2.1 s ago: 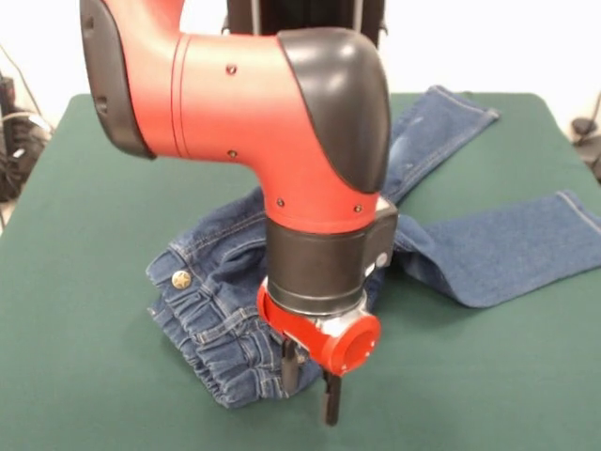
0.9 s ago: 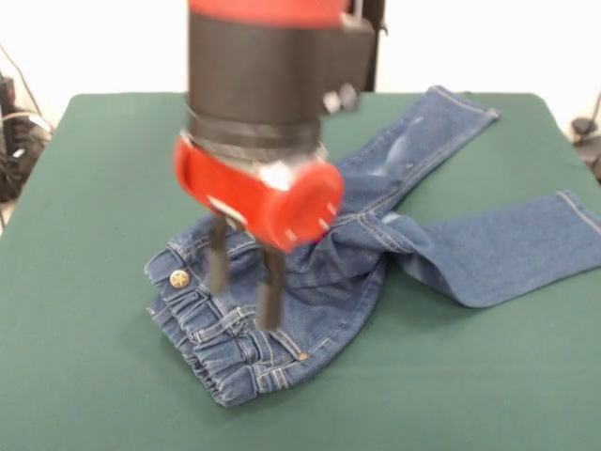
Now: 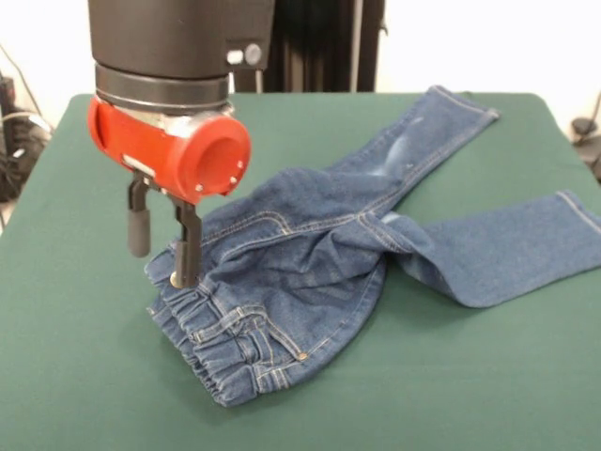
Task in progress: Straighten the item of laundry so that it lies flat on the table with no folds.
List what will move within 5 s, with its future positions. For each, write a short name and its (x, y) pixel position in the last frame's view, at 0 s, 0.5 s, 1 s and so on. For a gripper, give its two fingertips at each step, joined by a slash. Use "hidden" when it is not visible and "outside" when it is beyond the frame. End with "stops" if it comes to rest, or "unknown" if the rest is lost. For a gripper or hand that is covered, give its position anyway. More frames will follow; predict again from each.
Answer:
gripper: (167, 276)/(135, 252) (214, 288)/(178, 266) (226, 314)/(190, 292) (251, 347)/(217, 326) (271, 361)/(239, 341) (272, 369)/(240, 350) (268, 374)/(268, 374) (284, 378)/(284, 378) (325, 375)/(325, 375) (414, 385)/(414, 385) (472, 431)/(411, 405)

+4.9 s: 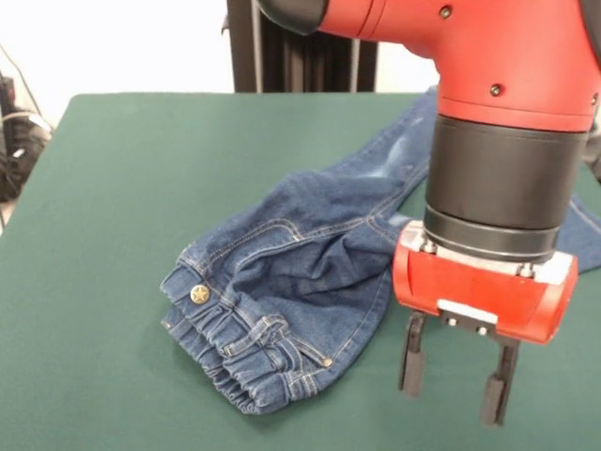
gripper: (467, 423)/(423, 405) (459, 439)/(403, 414) (450, 403)/(397, 380) (362, 314)/(315, 293) (272, 291)/(231, 270) (266, 295)/(226, 274) (272, 314)/(235, 295) (286, 338)/(253, 320) (282, 348)/(254, 333) (267, 341)/(266, 341) (278, 338)/(277, 337)

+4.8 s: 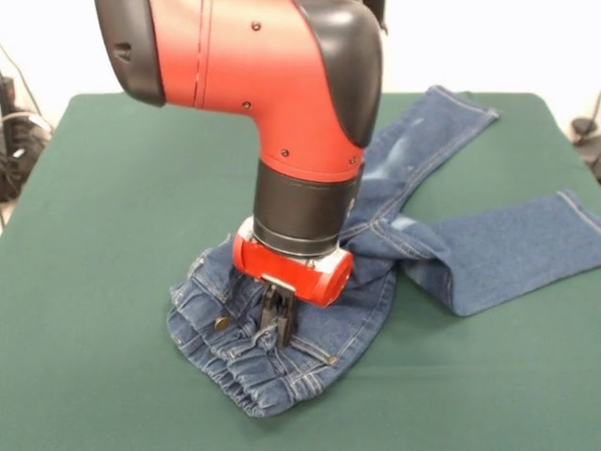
blue denim jeans: (370, 253) (374, 254) (395, 260) (408, 267) (398, 283) (380, 300) (366, 306) (359, 311) (351, 317) stops
gripper: (270, 339)/(270, 339) (313, 320)/(313, 320) (404, 294)/(403, 294) (426, 297)/(426, 297) (373, 355)/(373, 355) (261, 425)/(260, 425) (210, 435)/(209, 435) outside outside/(104, 442) outside (113, 333)/(35, 318)

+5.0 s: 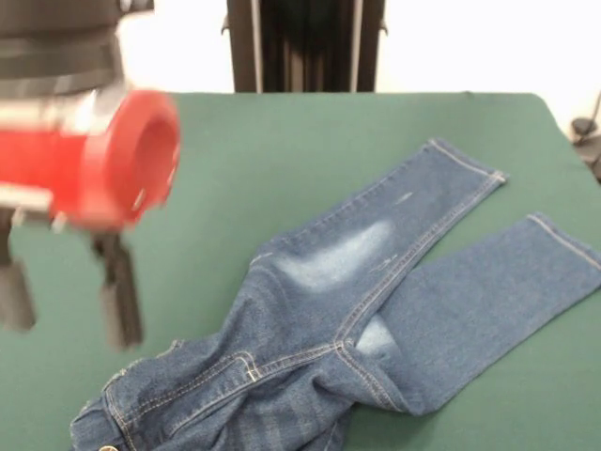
gripper: (123, 310)/(44, 297) (192, 184)/(109, 175) (200, 162)/(120, 151) (235, 195)/(167, 179) (321, 202)/(261, 185) (352, 219)/(293, 204) (352, 238)/(299, 222) (363, 232)/(312, 215) (374, 245)/(326, 228) (365, 286)/(321, 268) (361, 302)/(321, 285)

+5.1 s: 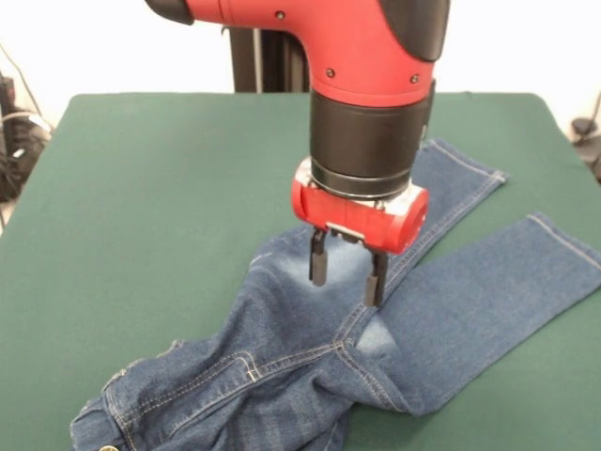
gripper: (362, 302)/(322, 285) (376, 301)/(335, 284) (372, 301)/(332, 284) (353, 284)/(314, 266) (295, 250)/(259, 232) (248, 198)/(216, 181) (251, 149)/(221, 135) (280, 126)/(253, 116) (346, 133)/(317, 126) (395, 133)/(364, 128) (406, 144)/(376, 140)

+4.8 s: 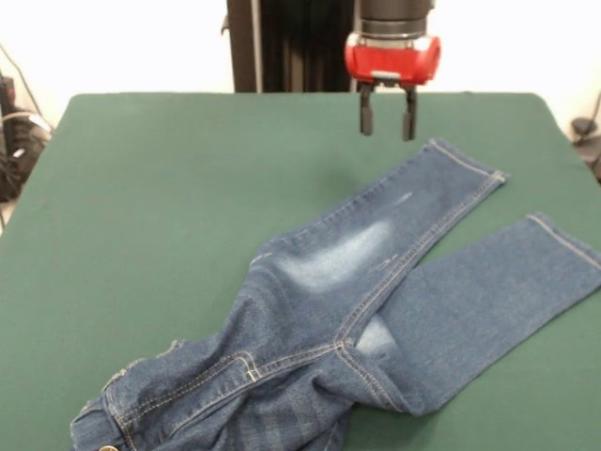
blue denim jeans: (353, 317) (353, 317) (353, 317) (353, 316) (352, 316) (352, 316) (352, 316) (340, 305) (327, 298) (323, 295) (327, 290)
gripper: (403, 139)/(373, 135) (415, 155)/(386, 150) (426, 168)/(398, 163) (426, 169)/(399, 164) (403, 166)/(402, 166) (402, 166)/(402, 166) (403, 163)/(403, 163) (390, 123)/(390, 123) (354, 110)/(354, 110) (368, 116)/(368, 116) (388, 111)/(388, 111)

